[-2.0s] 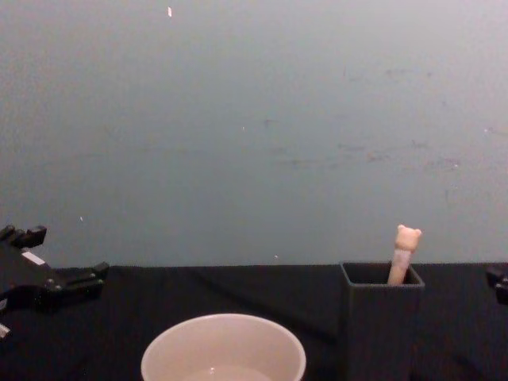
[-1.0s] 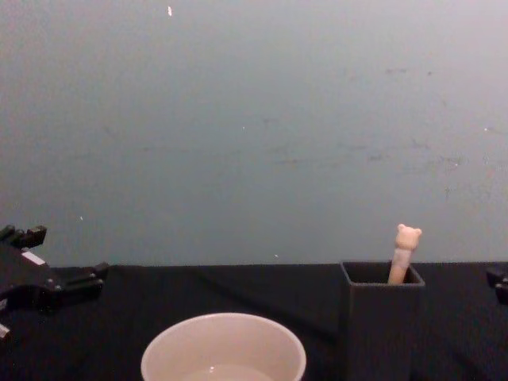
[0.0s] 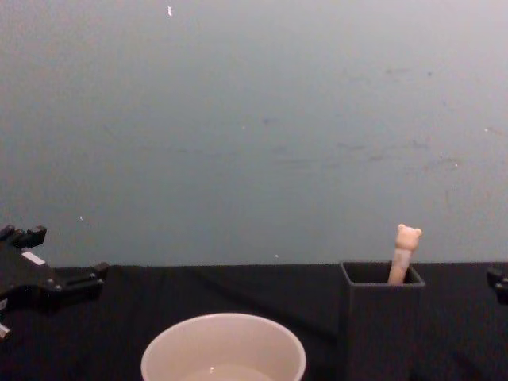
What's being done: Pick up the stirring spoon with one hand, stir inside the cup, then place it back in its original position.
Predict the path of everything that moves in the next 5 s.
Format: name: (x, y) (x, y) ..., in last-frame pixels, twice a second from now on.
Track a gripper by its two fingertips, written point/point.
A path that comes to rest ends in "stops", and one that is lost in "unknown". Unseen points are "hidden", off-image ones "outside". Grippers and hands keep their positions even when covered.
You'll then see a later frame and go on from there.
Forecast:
spoon with bear-shaped handle: (391, 306) (391, 306) (391, 306) (391, 306) (391, 306) (391, 306) (391, 306) (391, 306) (387, 292) (383, 239) (399, 179)
robot's right gripper: (496, 276)/outside (488, 272)/outside (462, 256)/(506, 234) (412, 259)/(448, 238) (381, 252)/(415, 233) (378, 252)/(412, 233) (383, 248)/(406, 235) (394, 244)/(402, 239) (387, 235)/(395, 231) (388, 172)/(396, 167) (410, 108)/(419, 102)

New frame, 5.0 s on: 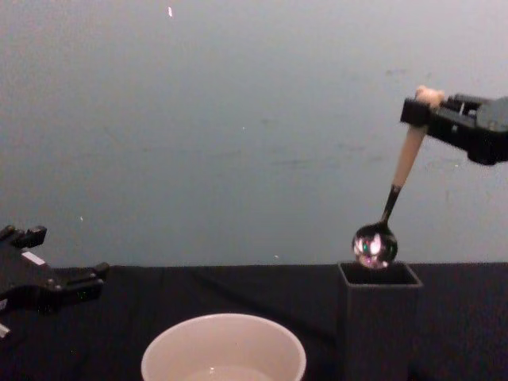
spoon with bear-shaped handle: (399, 179) (376, 147) (295, 188) (245, 255) (231, 298) (229, 314) (247, 316) (258, 324) (256, 316) (253, 308) (256, 310)
robot's right gripper: (410, 108)/(419, 102) (388, 75)/(397, 70) (288, 117)/(297, 110) (235, 192)/(244, 181) (218, 240)/(227, 227) (213, 253)/(222, 241) (239, 253)/(247, 241) (244, 267)/(252, 253) (206, 264)/(215, 251) (217, 238)/(226, 227) (254, 243)/(263, 232)

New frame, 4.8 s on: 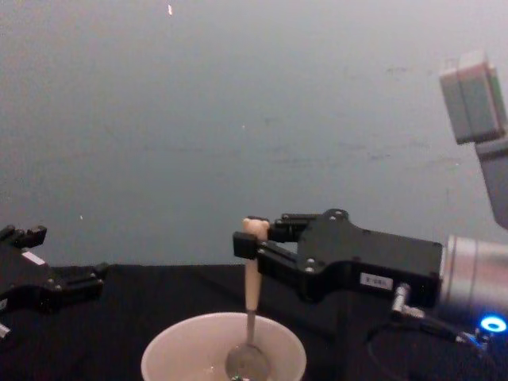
spoon with bear-shaped handle: (252, 303) (262, 319) (225, 329) (241, 312) (260, 313) (250, 335) (241, 336) (249, 319) (253, 307) (239, 310) (225, 312)
robot's right gripper: (241, 241)/(250, 230) (253, 250)/(262, 238) (216, 260)/(225, 247) (223, 241)/(232, 231) (257, 249)/(265, 238) (245, 270)/(253, 258) (203, 260)/(213, 248) (214, 243)/(224, 232) (254, 243)/(262, 232) (251, 264)/(260, 251) (206, 266)/(216, 254)

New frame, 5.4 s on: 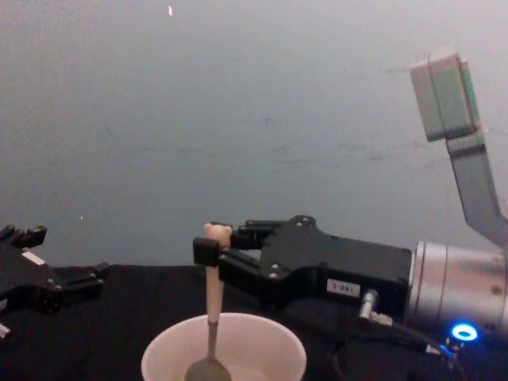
spoon with bear-shaped handle: (214, 314) (234, 287) (259, 247) (311, 176) (379, 166) (402, 180) (390, 228) (379, 279) (376, 306) (376, 311) (376, 306)
robot's right gripper: (203, 246)/(213, 235) (230, 237)/(240, 227) (254, 168)/(263, 159) (314, 95)/(323, 86) (394, 90)/(402, 82) (405, 111)/(413, 102) (387, 165)/(395, 157) (373, 217)/(381, 209) (369, 250)/(377, 242) (369, 253)/(378, 245) (359, 261)/(382, 238)

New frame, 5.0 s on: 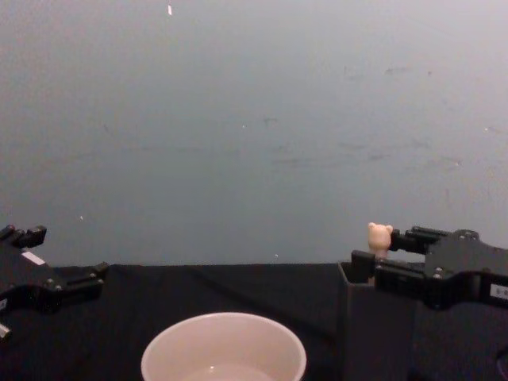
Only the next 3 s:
spoon with bear-shaped handle: (376, 306) (379, 305) (386, 305) stops
robot's right gripper: (359, 261)/(382, 238) (353, 265)/(391, 229) (405, 143)/(456, 119) (441, 254)/(498, 233) (437, 270)/(494, 248) stops

